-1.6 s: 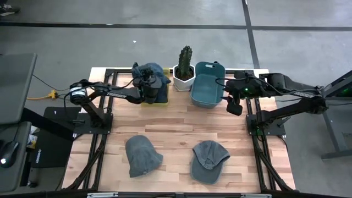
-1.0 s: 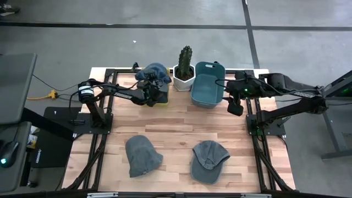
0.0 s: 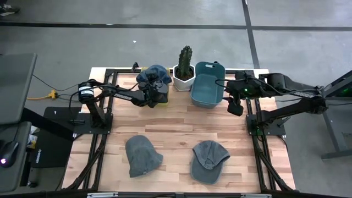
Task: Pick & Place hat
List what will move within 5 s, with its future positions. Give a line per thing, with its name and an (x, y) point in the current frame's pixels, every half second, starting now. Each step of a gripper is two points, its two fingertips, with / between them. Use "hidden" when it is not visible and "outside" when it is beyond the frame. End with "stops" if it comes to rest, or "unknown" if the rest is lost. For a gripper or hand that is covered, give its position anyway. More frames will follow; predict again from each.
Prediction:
robot's left gripper: (156, 72)/(155, 69) (158, 74)/(156, 70) (158, 74)/(158, 71) (159, 76)/(159, 73) (160, 72)/(161, 70) (159, 60)/(159, 60) (152, 60)/(152, 60) (147, 66)/(147, 66) (155, 78)/(155, 78) (157, 84)/(157, 84) (157, 85)/(157, 85)
robot's right gripper: (223, 99)/(224, 92) (223, 99)/(224, 92) (223, 99)/(224, 92) (221, 98)/(223, 91) (221, 98)/(222, 91) (221, 98)/(222, 91) (221, 99)/(222, 91) (218, 94)/(221, 88) stops

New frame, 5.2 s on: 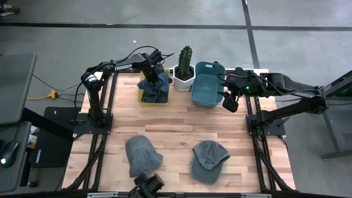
blue cap: (155, 84) (155, 86) (155, 87) (154, 88) (152, 89) (150, 88) (150, 88) (149, 88) (149, 88) (146, 89) (144, 89)
yellow bin: (154, 87) (154, 87) (154, 88) (154, 89) (151, 89) (151, 89) (151, 89) (151, 89) (150, 89) (148, 89) (146, 90)
robot's left gripper: (157, 86)/(157, 86) (155, 91)/(155, 91) (155, 96)/(155, 96) (155, 93)/(155, 93) (151, 89)/(151, 89) (149, 87)/(149, 87) (149, 84)/(149, 84) (156, 76)/(156, 76) (156, 78)/(156, 78) (154, 78)/(154, 78) (155, 74)/(155, 74)

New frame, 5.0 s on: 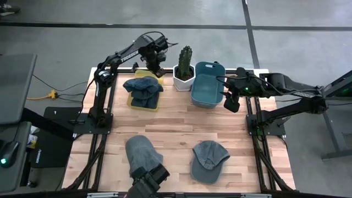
blue cap: (144, 89) (144, 89) (144, 89) (144, 89) (144, 89) (143, 89) (141, 90) (137, 90) (132, 91) (127, 91) (124, 92)
yellow bin: (146, 90) (146, 90) (146, 90) (146, 90) (146, 90) (145, 91) (143, 91) (140, 92) (135, 92) (130, 92) (127, 92)
robot's left gripper: (155, 74)/(155, 74) (155, 76)/(155, 76) (157, 79)/(157, 79) (160, 93)/(160, 93) (160, 87)/(160, 94) (159, 83)/(159, 91) (159, 85)/(159, 91) (153, 90)/(153, 90) (146, 89)/(146, 89) (140, 92)/(140, 92) (135, 97)/(135, 97)

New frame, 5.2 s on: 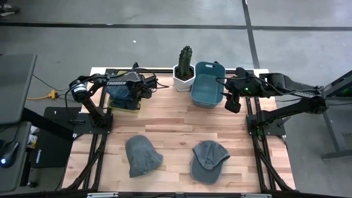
blue cap: (124, 92) (124, 91) (125, 91) (125, 91) (126, 90) (127, 90) (128, 90) (129, 90) stops
robot's left gripper: (135, 98)/(135, 98) (139, 95)/(139, 96) (140, 89)/(140, 96) (143, 84)/(144, 88) (138, 84)/(138, 84) (123, 86)/(123, 86) (124, 95)/(124, 95) (128, 97)/(128, 97) (131, 95)/(132, 95) (126, 92)/(133, 93) (127, 92)/(134, 94)
robot's right gripper: (221, 94)/(223, 87) (221, 94)/(223, 86) (221, 94)/(223, 87) (221, 94)/(223, 87) (221, 94)/(223, 87) (220, 94)/(222, 86) (220, 93)/(222, 86) (220, 93)/(221, 86) (220, 93)/(221, 86) (220, 94)/(221, 86) (227, 88)/(229, 80)

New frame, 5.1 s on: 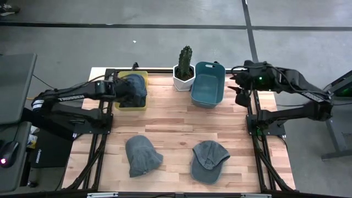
robot's left gripper: (128, 94)/(135, 96) (138, 117)/(141, 119) (144, 140)/(144, 141) (149, 160)/(149, 160) (149, 174)/(149, 174) (155, 179)/(155, 179) (146, 169)/(156, 168) (137, 161)/(146, 159) (137, 158)/(146, 156) (136, 155)/(145, 153) (140, 160)/(148, 158)
robot's right gripper: (228, 87)/(230, 80) (230, 91)/(230, 83) (227, 100)/(228, 93) (227, 101)/(227, 94) (227, 101)/(227, 94) (229, 105)/(229, 99) (229, 109)/(228, 102) (230, 112)/(228, 106) stops

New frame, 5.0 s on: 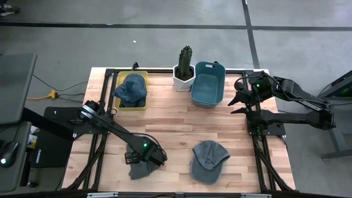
grey cap: (143, 159) (142, 158) (144, 163) (145, 161) (147, 154) (154, 146) (164, 132) (174, 118) (177, 113) (178, 111) (181, 109)
robot's left gripper: (140, 160)/(148, 158) (138, 159)/(146, 158) (143, 163)/(147, 163) (146, 163)/(146, 163) (149, 156)/(149, 156) (150, 148)/(150, 148) (159, 134)/(159, 134) (171, 116)/(171, 116) (177, 109)/(177, 109) (179, 108)/(179, 108) (184, 107)/(184, 107)
robot's right gripper: (231, 113)/(228, 106) (231, 113)/(228, 106) (233, 115)/(230, 108) (233, 116)/(230, 109) (233, 119)/(229, 113) (227, 120)/(222, 113) (217, 128)/(211, 122) (202, 129)/(198, 123) (194, 125)/(191, 119) (193, 124)/(191, 117) (193, 119)/(191, 112)

